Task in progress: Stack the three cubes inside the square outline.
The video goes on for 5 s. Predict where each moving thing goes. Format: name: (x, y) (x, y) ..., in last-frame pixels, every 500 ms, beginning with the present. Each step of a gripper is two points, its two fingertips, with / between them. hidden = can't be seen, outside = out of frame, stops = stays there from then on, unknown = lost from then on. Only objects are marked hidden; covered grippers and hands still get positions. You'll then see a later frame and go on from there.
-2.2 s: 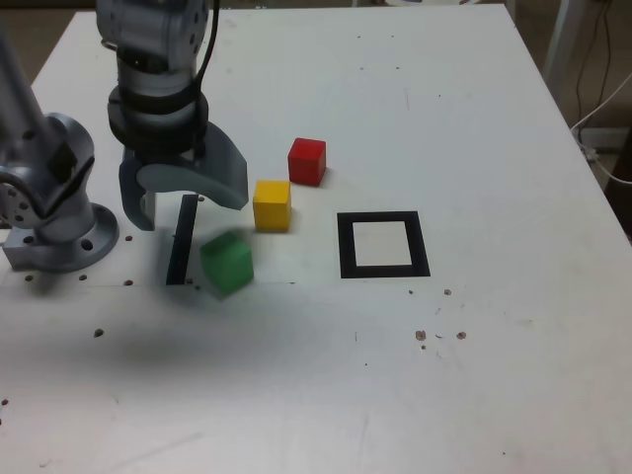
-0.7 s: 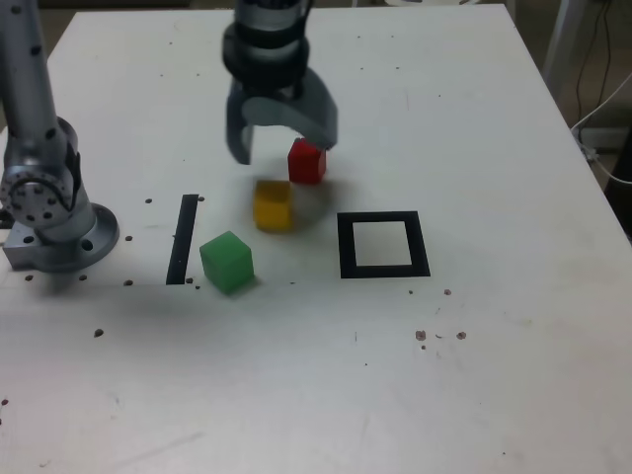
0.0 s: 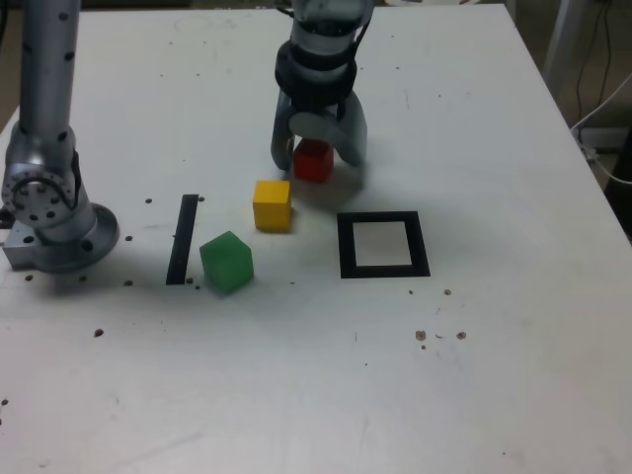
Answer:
red cube: (313, 160) (308, 161) (318, 163) (349, 185) (363, 207) (371, 223) (376, 232) stops
gripper: (320, 165)/(296, 161) (313, 170)/(290, 165) (323, 170)/(300, 165) (363, 189)/(338, 184) (376, 219)/(349, 213) (382, 233)/(355, 228) (435, 246)/(355, 232) (431, 219)/(348, 208) (359, 163)/(278, 150) (312, 185)/(236, 169) (309, 210)/(250, 198)

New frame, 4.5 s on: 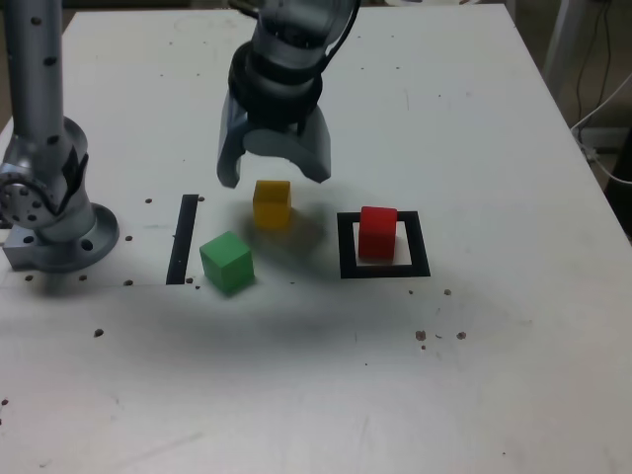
yellow cube: (273, 205) (277, 205) (281, 205) (291, 195) (302, 183) (325, 185) (355, 195) (372, 202) (377, 206) (382, 210) (382, 210)
gripper: (312, 185)/(236, 169) (309, 210)/(250, 198) (284, 210)/(261, 205) (284, 212)/(262, 207) (293, 190)/(269, 185) (338, 186)/(313, 182) (373, 202)/(347, 196) (380, 213)/(354, 207) (391, 215)/(358, 207) (440, 224)/(355, 202) (427, 189)/(339, 169)

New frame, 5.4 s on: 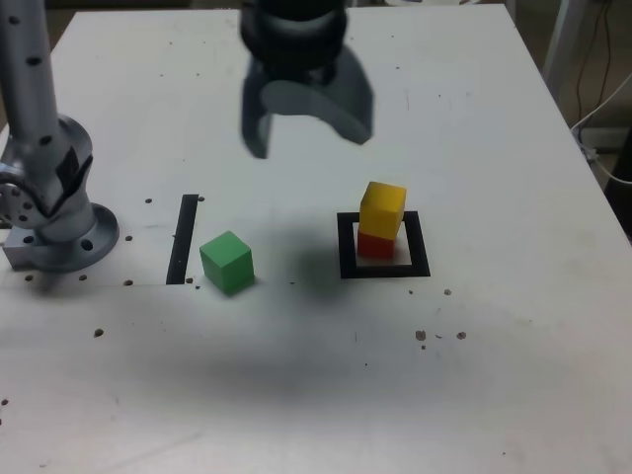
green cube: (227, 262) (227, 262) (227, 262) (227, 262) (227, 261) (226, 261) (226, 259) (234, 241) (288, 184) (355, 167) (377, 173)
gripper: (361, 152)/(269, 139) (288, 179)/(198, 154) (283, 217)/(202, 181) (290, 262)/(215, 224) (264, 272)/(201, 236) (237, 263)/(215, 252) (239, 262)/(219, 251) (244, 253)/(224, 242) (305, 181)/(283, 172) (379, 170)/(355, 163) (389, 175)/(365, 168)

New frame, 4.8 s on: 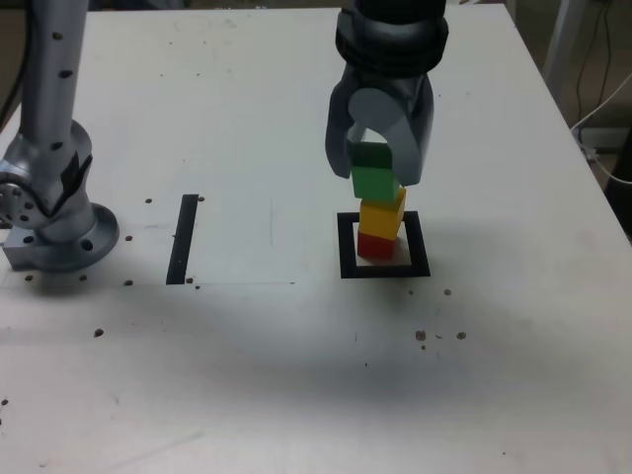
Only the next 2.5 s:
gripper: (389, 175)/(365, 169) (428, 186)/(366, 168) (452, 192)/(362, 164) (384, 131)/(291, 110) (266, 170)/(175, 155) (234, 214)/(144, 199)

